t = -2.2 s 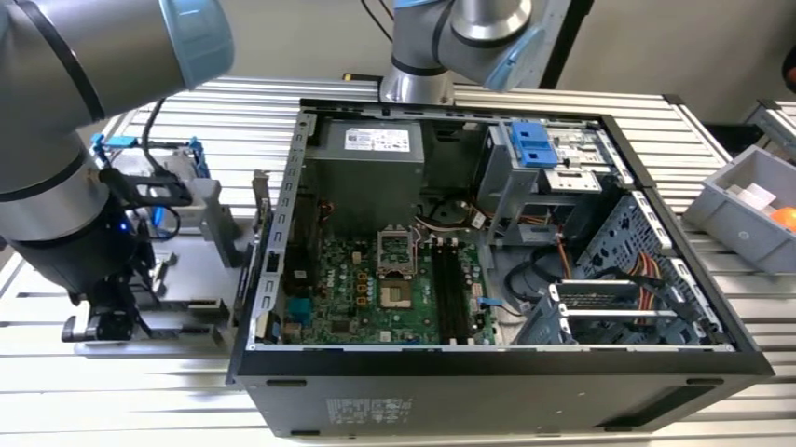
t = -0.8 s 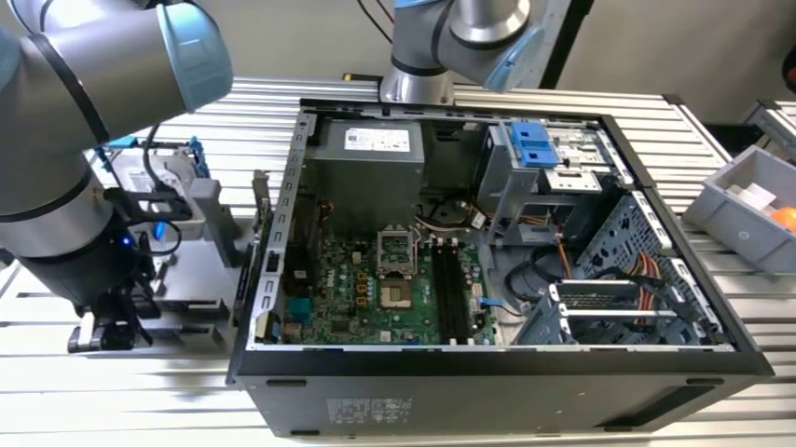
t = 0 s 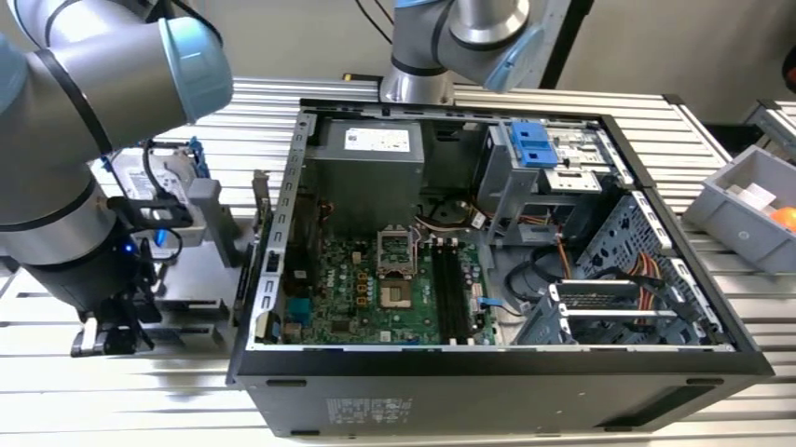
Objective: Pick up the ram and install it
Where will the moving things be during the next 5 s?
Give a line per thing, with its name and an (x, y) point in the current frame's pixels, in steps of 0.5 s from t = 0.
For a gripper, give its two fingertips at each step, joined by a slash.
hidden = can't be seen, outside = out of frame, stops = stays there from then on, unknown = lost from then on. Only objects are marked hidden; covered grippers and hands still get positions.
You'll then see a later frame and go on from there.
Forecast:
gripper: (153, 298)/(132, 368) (153, 299)/(133, 369) (148, 337)/(148, 337) (148, 337)/(148, 337) (148, 337)/(148, 337) (147, 337)/(147, 337) (147, 337)/(147, 337) (147, 337)/(147, 337) (146, 337)/(146, 337) (144, 333)/(144, 333) (141, 330)/(141, 330)

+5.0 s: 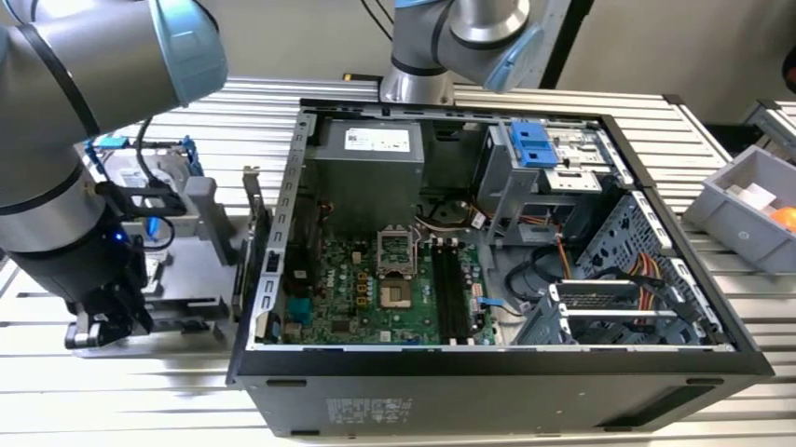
RAM stick: (143, 324) (141, 322) (139, 320) (138, 318) (137, 317) (137, 317) (137, 317) (135, 315) (134, 313) (132, 311) (129, 309)
gripper: (141, 330)/(141, 330) (138, 328)/(138, 328) (136, 325)/(136, 325) (134, 322)/(134, 322) (134, 322)/(134, 322) (134, 322)/(134, 322) (134, 322)/(134, 322) (132, 321)/(132, 321) (131, 319)/(131, 319) (129, 317)/(129, 317) (126, 314)/(126, 314)

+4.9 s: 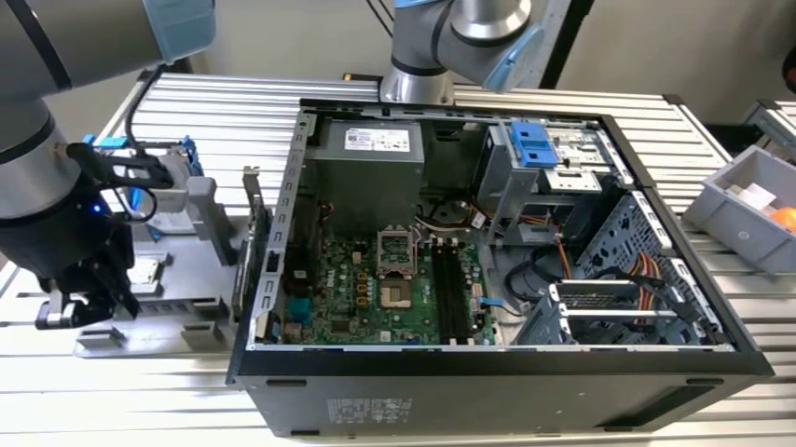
RAM stick: (129, 309) (128, 307) (126, 305) (124, 303) (123, 301) (121, 299) (120, 297) (118, 295) (117, 293) stops
gripper: (127, 314)/(127, 314) (125, 312)/(125, 312) (122, 309)/(122, 309) (120, 307)/(120, 307) (118, 304)/(118, 304) (116, 302)/(116, 302) (114, 300)/(114, 300) (112, 298)/(112, 298) (111, 296)/(111, 296) stops

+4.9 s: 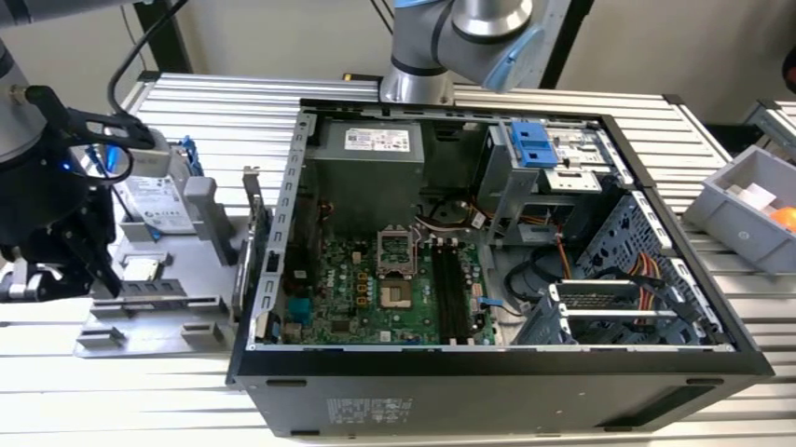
RAM stick: (113, 289) (111, 287) (110, 285) (107, 283) (105, 280) (103, 276) (100, 273) (98, 269) (95, 266) (92, 262) (89, 259)
gripper: (108, 293)/(108, 293) (106, 291)/(106, 291) (104, 288)/(104, 288) (103, 286)/(103, 286) (100, 283)/(100, 283) (98, 280)/(98, 280) (94, 276)/(94, 276) (92, 274)/(92, 274) (89, 271)/(89, 271) (85, 266)/(85, 266) (82, 262)/(82, 262)

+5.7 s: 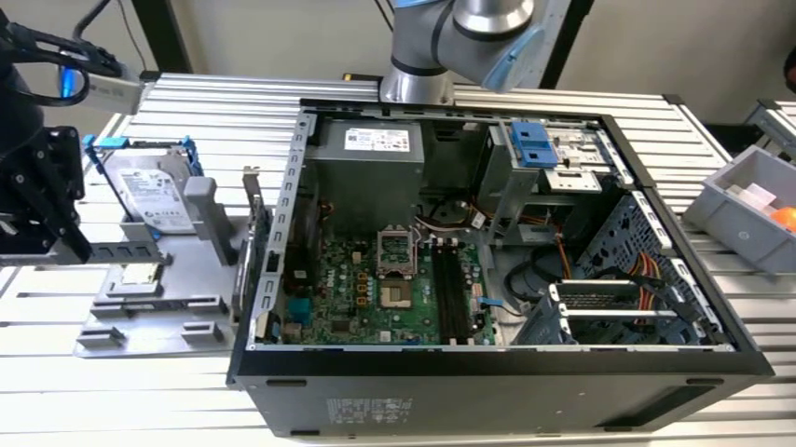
RAM stick: (85, 253) (82, 250) (79, 246) (76, 243) (73, 239) (68, 235) (63, 230) (58, 226) stops
gripper: (77, 257)/(77, 257) (74, 255)/(74, 255) (70, 251)/(70, 251) (66, 247)/(66, 247) (63, 244)/(63, 244) (59, 239)/(59, 239) (55, 234)/(55, 234) (51, 230)/(51, 230) stops

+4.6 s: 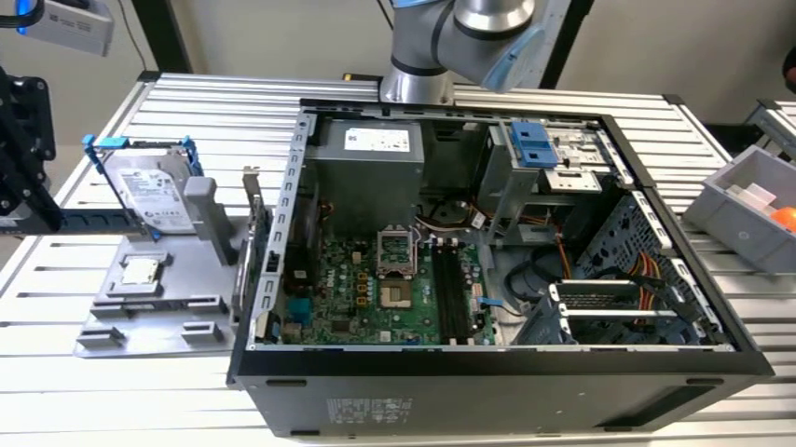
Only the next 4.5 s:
RAM stick: (53, 222) (55, 222) (57, 222) (68, 223) (79, 223) (91, 223) (101, 223) (111, 223) (122, 223) (133, 223)
gripper: (48, 226)/(48, 226) (48, 226)/(48, 226) (52, 226)/(52, 226) (64, 226)/(64, 226) (77, 226)/(77, 226) (90, 226)/(90, 226) (101, 227)/(101, 227) (113, 227)/(113, 227) (124, 227)/(124, 227) (134, 227)/(134, 227)

